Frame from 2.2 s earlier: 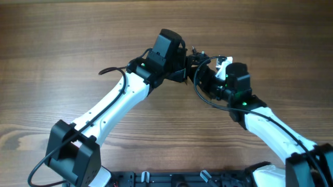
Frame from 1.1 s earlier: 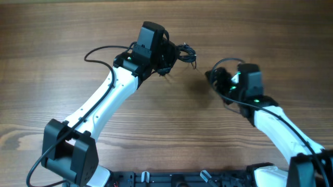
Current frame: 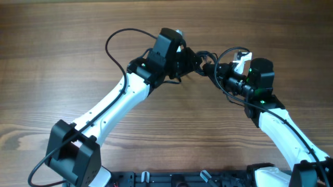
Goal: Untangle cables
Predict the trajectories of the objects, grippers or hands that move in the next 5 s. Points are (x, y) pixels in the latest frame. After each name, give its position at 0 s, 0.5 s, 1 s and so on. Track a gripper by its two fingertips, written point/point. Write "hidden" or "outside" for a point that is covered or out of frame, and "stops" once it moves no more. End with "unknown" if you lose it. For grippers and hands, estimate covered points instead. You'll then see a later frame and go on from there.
tangled black cable bundle: (203, 62) (202, 62) (199, 67) (196, 75) (196, 74) (196, 69) (189, 69) (181, 65) (181, 61) stops
robot's left gripper: (195, 63)/(202, 60) (181, 60)/(194, 52) (182, 59)/(192, 53) (183, 59)/(194, 58) (171, 65)/(192, 57) (189, 76)/(201, 67) (187, 72)/(187, 72) (169, 63)/(170, 63) (177, 58)/(178, 58) (175, 57)/(175, 57) (176, 61)/(176, 60)
robot's right gripper: (205, 67)/(205, 68) (209, 65)/(209, 66) (206, 65)/(206, 65) (202, 81)/(202, 82) (213, 73)/(214, 75) (196, 74)/(196, 75) (191, 74)/(191, 75) (206, 69)/(212, 73) (204, 79)/(214, 85) (192, 78)/(193, 98) (187, 82)/(187, 83)

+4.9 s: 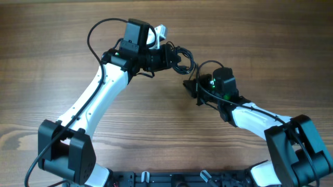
tangled black cable bundle: (182, 60) (176, 61) (182, 65) (188, 69) (190, 69) (189, 66) (188, 65) (193, 66) (192, 66) (192, 64) (190, 62)
robot's left gripper: (179, 59)/(179, 59) (170, 61)/(170, 60) (188, 72)/(189, 72) (189, 72)/(190, 72) (176, 66)/(177, 66) (182, 64)/(183, 64) (182, 63)/(182, 63) (187, 66)/(188, 66) (187, 66)/(188, 66) (192, 68)/(193, 68) (184, 61)/(184, 61)
robot's right gripper: (185, 82)/(185, 82) (204, 62)/(204, 62) (207, 54)/(208, 54) (203, 63)/(203, 63) (202, 69)/(202, 69) (192, 73)/(192, 73) (191, 73)/(191, 73) (191, 68)/(191, 69) (189, 73)/(189, 73) (188, 68)/(188, 68) (187, 73)/(187, 73)

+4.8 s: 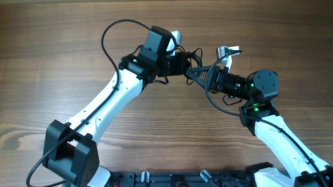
tangled black cable bundle: (192, 63) (187, 62) (190, 63) (190, 63) (190, 62) (188, 60) (184, 57) (181, 54) (184, 54) (179, 47) (163, 54)
robot's left gripper: (188, 64)/(188, 64) (183, 61)/(184, 61) (188, 64)/(189, 64) (189, 64)/(190, 64) (190, 65)/(190, 64) (183, 64)/(184, 64) (172, 51)/(173, 51) (175, 53)/(175, 52) (183, 57)/(183, 57) (175, 43)/(175, 42) (157, 55)/(158, 55)
robot's right gripper: (187, 71)/(187, 71) (187, 74)/(186, 74) (186, 76)/(186, 76) (188, 70)/(188, 70) (186, 76)/(186, 77) (201, 60)/(204, 69) (199, 67)/(211, 67) (178, 68)/(187, 62) (180, 60)/(184, 58) (180, 80)/(180, 80) (175, 79)/(175, 79)

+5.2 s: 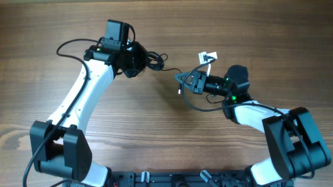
tangled black cable bundle: (156, 62) (164, 50) (145, 41) (145, 44) (164, 59) (184, 73) (192, 80) (204, 76) (211, 64) (206, 65) (187, 72)
robot's left gripper: (150, 62)/(150, 61) (159, 47)/(160, 46) (138, 39)/(138, 39) (143, 43)/(143, 43) (173, 63)/(173, 63) (182, 74)/(182, 74) (199, 89)/(199, 89) (186, 71)/(196, 75) (194, 75)/(205, 65) (200, 66)/(201, 64) (177, 68)/(177, 68)
robot's right gripper: (175, 76)/(175, 76) (180, 87)/(180, 87) (183, 102)/(183, 102) (178, 100)/(190, 110) (209, 76)/(217, 85) (221, 87)/(233, 81) (204, 90)/(206, 88) (213, 72)/(214, 72) (213, 63)/(213, 64) (211, 63)/(212, 63) (216, 73)/(230, 80)

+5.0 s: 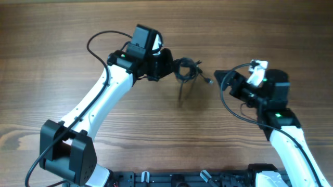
tangled black cable bundle: (187, 72) (191, 87) (196, 84) (201, 73) (199, 75) (189, 74) (195, 81) (195, 84) (198, 83) (200, 83) (203, 79)
robot's left gripper: (177, 68)/(177, 68) (190, 83)/(190, 83) (183, 79)/(198, 88) (189, 77)/(203, 76) (190, 73)/(190, 73) (178, 66)/(178, 66) (189, 74)/(189, 74) (190, 77)/(190, 77) (182, 73)/(187, 74) (173, 76)/(191, 77) (177, 73)/(193, 74)
robot's right gripper: (216, 73)/(230, 80) (207, 88)/(215, 78) (202, 75)/(202, 75) (204, 71)/(204, 71) (200, 73)/(201, 74) (202, 71)/(212, 68) (196, 74)/(205, 67) (201, 77)/(201, 76) (204, 77)/(205, 77) (206, 74)/(206, 74) (209, 69)/(210, 69)

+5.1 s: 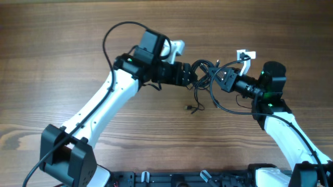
tangled black cable bundle: (203, 78) (200, 78) (197, 78) (194, 77) (185, 73) (185, 71) (188, 72) (191, 74) (192, 75) (186, 73) (183, 68)
robot's left gripper: (183, 77)/(197, 79) (186, 74)/(198, 77) (191, 77)/(193, 78) (186, 74)/(186, 74) (177, 70)/(177, 70) (176, 68)/(176, 68) (184, 73)/(184, 73) (186, 74)/(186, 74) (183, 71)/(184, 71) (173, 69)/(173, 69) (172, 67)/(172, 67)
robot's right gripper: (209, 69)/(210, 69) (208, 71)/(208, 71) (207, 72)/(207, 72) (205, 74)/(210, 73) (224, 69)/(230, 71) (196, 70)/(207, 67) (188, 66)/(192, 64) (191, 71)/(192, 71) (196, 65)/(199, 59) (198, 63)/(206, 61) (189, 72)/(203, 60)

